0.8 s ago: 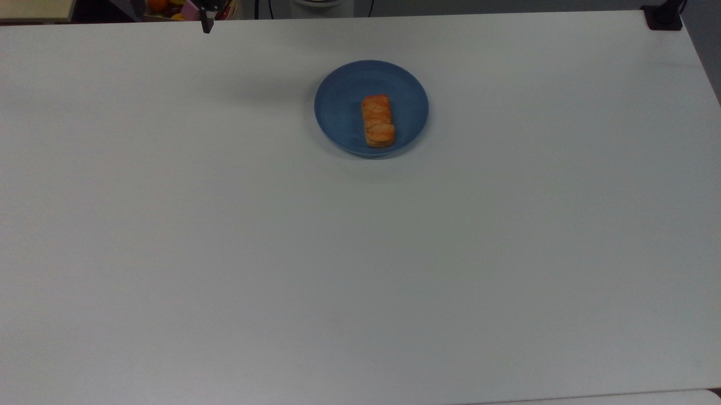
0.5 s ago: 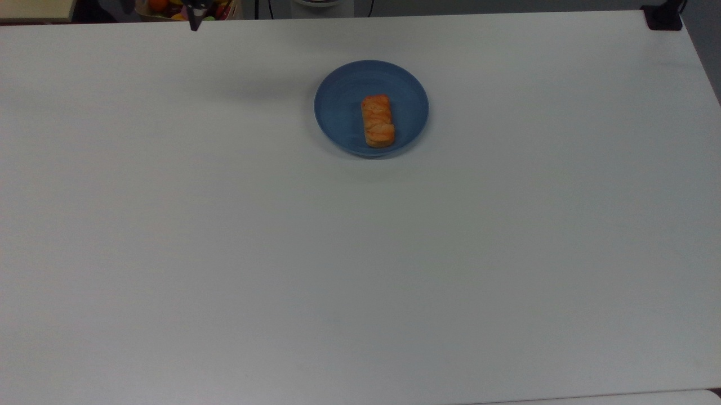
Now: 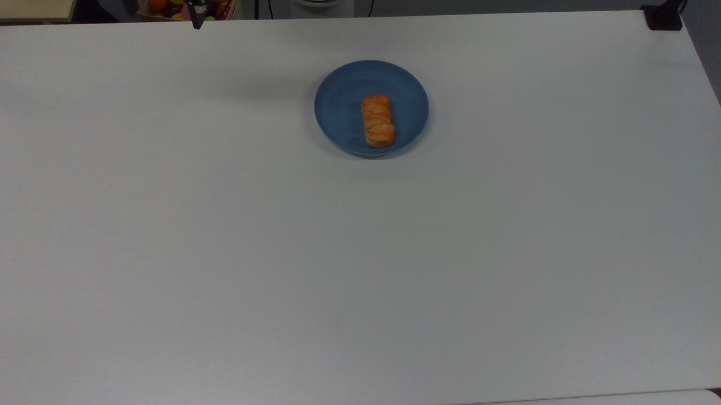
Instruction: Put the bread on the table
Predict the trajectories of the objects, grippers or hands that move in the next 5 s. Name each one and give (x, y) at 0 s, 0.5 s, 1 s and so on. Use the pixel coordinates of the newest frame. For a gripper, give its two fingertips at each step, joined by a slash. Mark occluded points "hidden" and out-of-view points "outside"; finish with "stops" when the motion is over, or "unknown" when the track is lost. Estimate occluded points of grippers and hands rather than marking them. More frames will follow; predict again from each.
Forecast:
golden bread pastry: (379, 120) (379, 120) (379, 120) (379, 120) (377, 120) (375, 118) (386, 96) (442, 70) (503, 60) (519, 82) (518, 92)
gripper: (139, 7)/(199, 20) (251, 22)/(313, 20) (346, 77)/(399, 74) (366, 118)/(411, 115) (366, 122)/(398, 121) (373, 123)/(379, 123) (377, 98)/(382, 97) (438, 73)/(442, 73) (515, 52)/(520, 52) (521, 88)/(530, 88) (510, 92)/(538, 94)

